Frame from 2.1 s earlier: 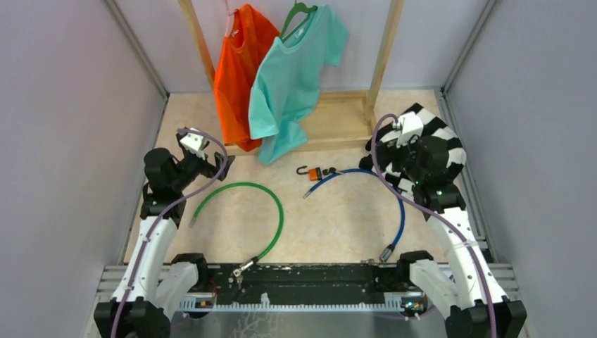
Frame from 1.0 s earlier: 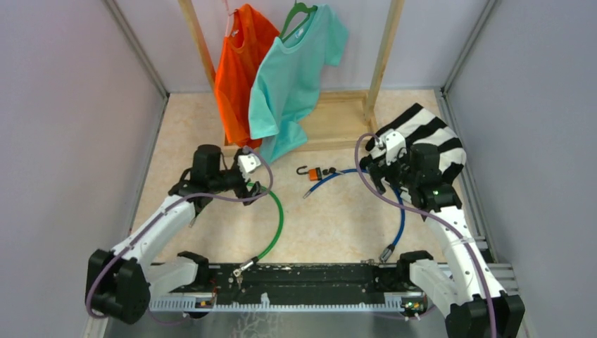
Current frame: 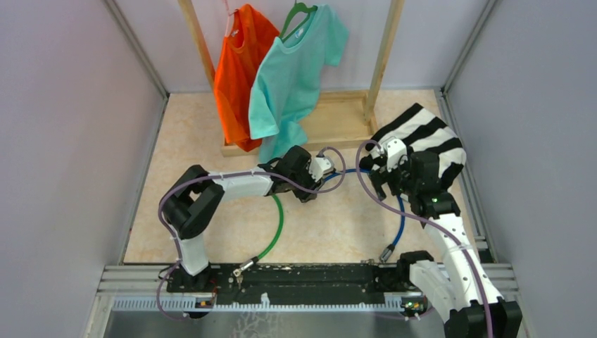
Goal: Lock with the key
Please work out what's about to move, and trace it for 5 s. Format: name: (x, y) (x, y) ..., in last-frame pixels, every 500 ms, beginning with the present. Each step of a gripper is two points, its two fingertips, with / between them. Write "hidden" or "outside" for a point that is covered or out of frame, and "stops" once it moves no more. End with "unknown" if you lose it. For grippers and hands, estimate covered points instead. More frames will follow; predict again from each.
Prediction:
blue cable lock: (366, 207) (364, 208) (362, 208) (344, 200) (327, 193) (325, 194) (323, 194) (322, 194) stops
small silver keys: (371, 262) (372, 262) (373, 262) (374, 259) (375, 256) (388, 246) (394, 240) stops
robot's left gripper: (310, 189)/(316, 197) (314, 187)/(317, 191) (300, 184)/(300, 184) (268, 168)/(268, 168) (259, 168)/(259, 168) (250, 175)/(250, 175) (248, 192)/(248, 192) (252, 187)/(252, 187) (259, 182)/(259, 182) (261, 187)/(261, 188) (261, 199)/(266, 213)
robot's right gripper: (374, 183)/(398, 167) (373, 183)/(397, 167) (369, 188)/(391, 171) (362, 199)/(380, 179) (364, 214)/(377, 194) (367, 215)/(371, 208) (360, 197)/(364, 192) (314, 176)/(319, 159) (282, 187)/(283, 169) (286, 186)/(287, 169) (341, 181)/(349, 165)

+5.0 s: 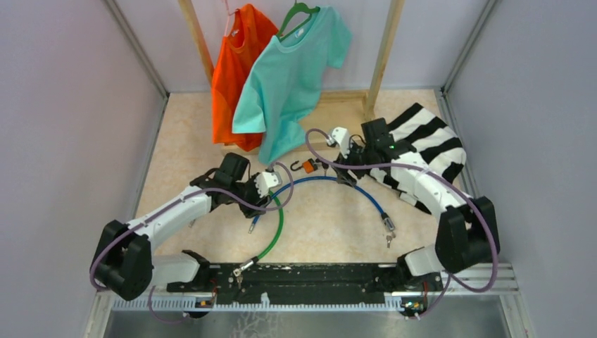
blue cable lock: (322, 199) (322, 199) (316, 199) (310, 199) (306, 199) (302, 200) (298, 197) (295, 188) (293, 181) stops
small silver keys: (391, 239) (391, 239) (389, 230) (387, 221) (386, 218) (385, 223) (384, 216) (371, 179) (357, 143) (357, 138) (352, 138)
robot's left gripper: (260, 199)/(265, 212) (258, 198)/(264, 214) (256, 198)/(262, 215) (275, 195)/(277, 214) (324, 190)/(319, 210) (348, 189)/(344, 203) (351, 199)/(351, 199) (348, 185)/(348, 186) stops
robot's right gripper: (337, 181)/(344, 165) (376, 222)/(386, 205) (387, 232)/(394, 221) (385, 217)/(387, 214) (379, 211)/(382, 208) (377, 219)/(380, 216) (376, 213)/(379, 210) (363, 167)/(374, 155) (353, 154)/(368, 137) (343, 170)/(351, 159) (337, 163)/(340, 156)

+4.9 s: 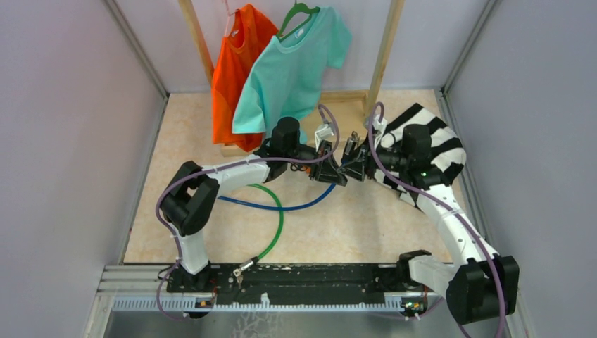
blue cable lock: (293, 182) (293, 182) (293, 183) (300, 182) (315, 181) (321, 182) (324, 183) (329, 183) (335, 189) (336, 191) (331, 192)
small silver keys: (354, 137) (352, 140) (356, 142) (371, 144) (390, 146) (388, 148) (383, 148) (379, 149) (375, 154) stops
teal t-shirt on green hanger: (288, 79) (288, 79) (288, 79) (288, 79) (287, 79) (287, 78) (289, 78) (292, 78) (299, 73) stops
robot's left gripper: (346, 181)/(346, 182) (345, 183)/(345, 184) (341, 178)/(340, 184) (288, 161)/(294, 172) (238, 175)/(250, 181) (245, 180)/(256, 185) (256, 177)/(267, 181) (269, 173)/(280, 176) (286, 168)/(296, 173) (291, 167)/(298, 171) (294, 172)/(295, 172)
robot's right gripper: (337, 167)/(341, 159) (337, 158)/(339, 153) (342, 158)/(344, 154) (361, 157)/(365, 154) (385, 156)/(391, 155) (383, 157)/(389, 156) (376, 157)/(381, 155) (374, 159)/(379, 157) (371, 166)/(376, 163) (371, 171)/(376, 168) (370, 172)/(375, 169)

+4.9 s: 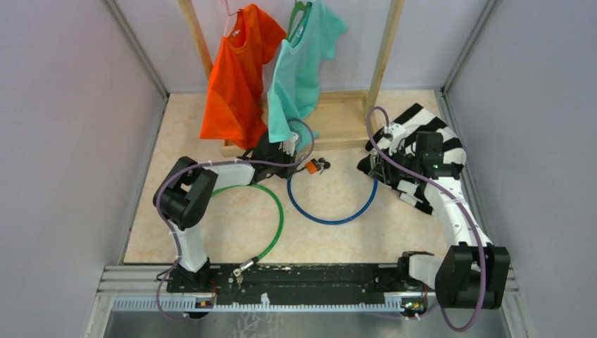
blue cable lock: (332, 191) (327, 193) (320, 191) (322, 191) (320, 195) (319, 196) (319, 195) (318, 194) (320, 189) (326, 183) (323, 190)
small silver keys: (373, 157) (370, 154) (348, 147) (338, 148) (333, 153) (331, 155) (330, 155) (328, 156) (327, 153) (323, 155) (321, 166)
robot's left gripper: (294, 171)/(295, 172) (290, 179)/(290, 180) (298, 171)/(299, 172) (313, 169)/(314, 170) (314, 173)/(315, 174) (315, 174)/(315, 175) (315, 175)/(315, 175) (317, 172)/(318, 173) (318, 165)/(319, 166) (317, 168)/(318, 169) (314, 175)/(314, 180)
robot's right gripper: (370, 172)/(375, 169) (365, 169)/(370, 167) (344, 165)/(347, 162) (336, 167)/(338, 163) (331, 173)/(333, 169) (331, 173)/(333, 169) (329, 176)/(331, 172) (329, 173)/(331, 169) (328, 164)/(330, 159) (328, 167)/(329, 161) (323, 176)/(324, 170)

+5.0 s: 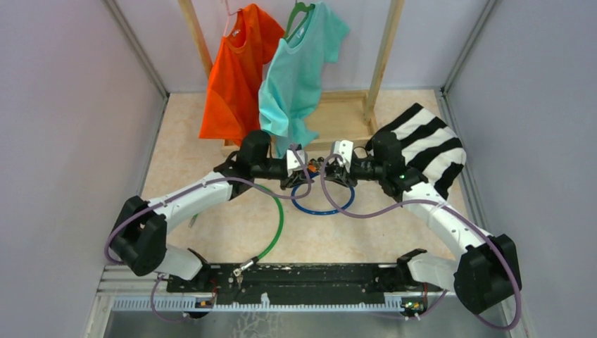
small silver keys: (321, 166) (321, 167) (321, 167) (320, 168) (318, 168) (317, 168) (317, 168) (317, 168) (315, 167) (306, 163) (302, 163)
robot's left gripper: (314, 175)/(314, 181) (310, 173)/(311, 189) (303, 157)/(302, 180) (312, 162)/(310, 176) (315, 166)/(314, 173) (315, 172)/(315, 172) (316, 169)/(316, 169) (316, 168)/(316, 168) (315, 167)/(315, 167) (310, 160)/(310, 160) (306, 159)/(306, 159)
robot's right gripper: (323, 176)/(324, 170) (322, 178)/(323, 171) (322, 179)/(323, 172) (322, 180)/(323, 174) (322, 181)/(323, 174) (323, 182)/(324, 175) (324, 180)/(325, 174) (325, 178)/(327, 172) (327, 178)/(328, 171) (331, 176)/(333, 169) (336, 172)/(338, 166)

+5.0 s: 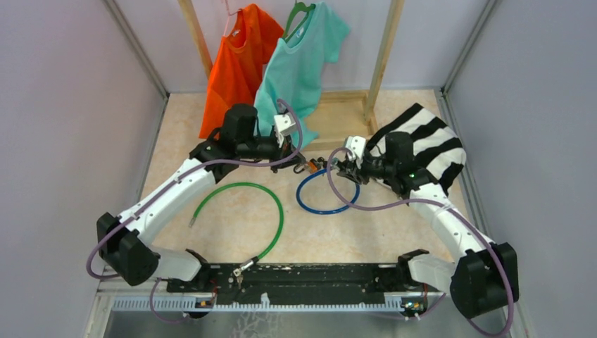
blue cable lock: (328, 188) (352, 189) (350, 191) (348, 196) stops
small silver keys: (302, 163) (298, 168) (298, 173) (299, 179) (299, 182) (302, 184) (306, 193) (308, 199) stops
robot's left gripper: (305, 160)/(305, 160) (298, 163)/(298, 163) (298, 168)/(298, 168) (300, 176)/(300, 176) (300, 179)/(300, 179) (301, 180)/(301, 180) (310, 192)/(310, 192) (311, 191)/(313, 199) (312, 160)/(319, 179) (309, 155)/(319, 173) (305, 160)/(315, 176)
robot's right gripper: (338, 171)/(340, 165) (346, 170)/(348, 164) (353, 169)/(357, 166) (355, 175)/(358, 172) (356, 177)/(360, 173) (360, 171)/(370, 163) (364, 185)/(376, 175) (363, 185)/(376, 175) (363, 183)/(377, 171) stops

